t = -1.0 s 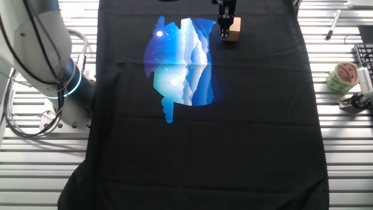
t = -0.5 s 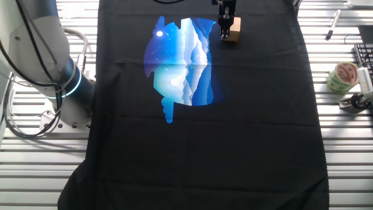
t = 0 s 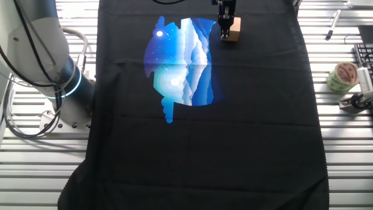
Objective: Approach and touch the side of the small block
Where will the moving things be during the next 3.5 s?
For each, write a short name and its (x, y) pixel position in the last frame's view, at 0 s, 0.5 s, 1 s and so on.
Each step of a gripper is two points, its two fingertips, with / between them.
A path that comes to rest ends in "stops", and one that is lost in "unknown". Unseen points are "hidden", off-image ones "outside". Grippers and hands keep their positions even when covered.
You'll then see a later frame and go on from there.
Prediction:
gripper: (226, 17)/(225, 39) (227, 16)/(225, 38) (228, 14)/(227, 36) (229, 14)/(229, 32) (229, 16)/(229, 32) (231, 25)/(231, 31) (231, 29)/(231, 29) (232, 29)/(232, 29)

